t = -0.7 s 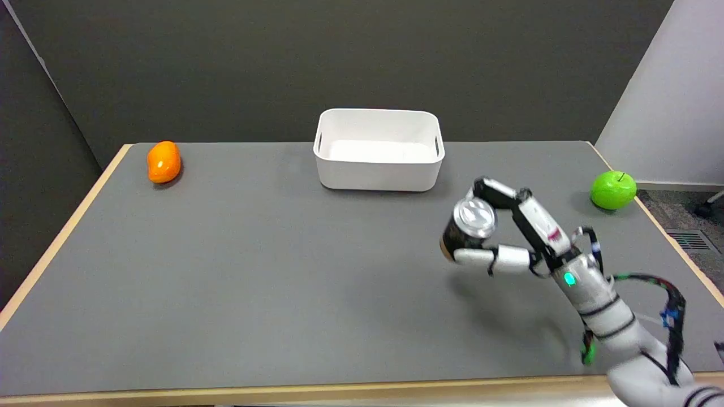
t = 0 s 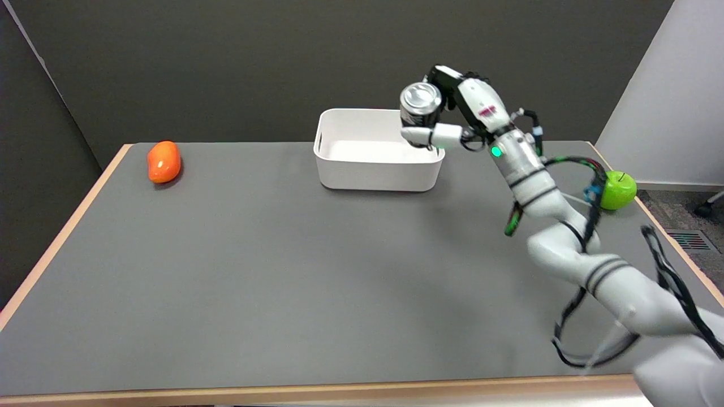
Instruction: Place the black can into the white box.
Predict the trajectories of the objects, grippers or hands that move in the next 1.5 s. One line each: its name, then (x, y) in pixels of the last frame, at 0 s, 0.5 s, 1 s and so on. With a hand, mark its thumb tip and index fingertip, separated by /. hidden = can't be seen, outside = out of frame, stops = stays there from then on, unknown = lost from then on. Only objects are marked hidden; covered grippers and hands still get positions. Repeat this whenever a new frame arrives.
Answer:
black can: (420, 114) (402, 123) (401, 143) (412, 146)
robot hand: (403, 133)/(416, 90) (387, 137)/(397, 102) (380, 123)/(395, 81) (388, 98)/(407, 58)

